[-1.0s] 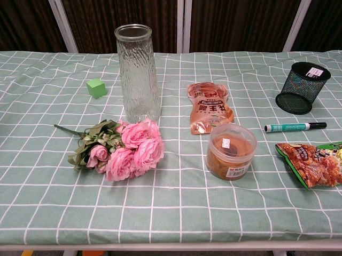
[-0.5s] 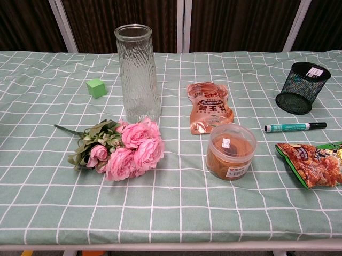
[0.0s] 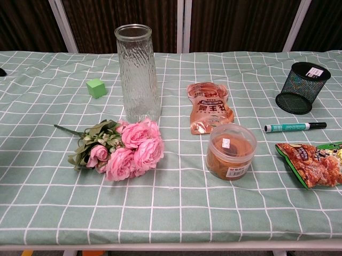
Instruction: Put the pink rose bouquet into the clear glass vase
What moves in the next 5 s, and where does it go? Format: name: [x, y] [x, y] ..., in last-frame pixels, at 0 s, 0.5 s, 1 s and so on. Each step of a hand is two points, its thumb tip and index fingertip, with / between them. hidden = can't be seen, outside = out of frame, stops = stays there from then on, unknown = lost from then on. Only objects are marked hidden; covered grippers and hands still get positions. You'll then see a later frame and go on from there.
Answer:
pink rose bouquet: [118, 149] [118, 149] [118, 149] [118, 149] [118, 150] [114, 152] [101, 150] [60, 120] [18, 44] hidden hidden
five-fingered robot hand: [0, 154]/[5, 74] [52, 161]/[86, 97] [93, 168]/[133, 107] [112, 176]/[156, 117] [114, 178]/[156, 123] [110, 176]/[151, 131] [102, 168]/[139, 126] [67, 136]/[97, 90] outside outside outside

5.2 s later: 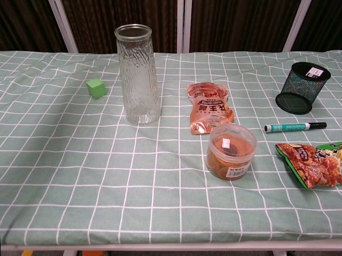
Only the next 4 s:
pink rose bouquet: hidden hidden [125, 4] [127, 6] [129, 9] [139, 16] stops

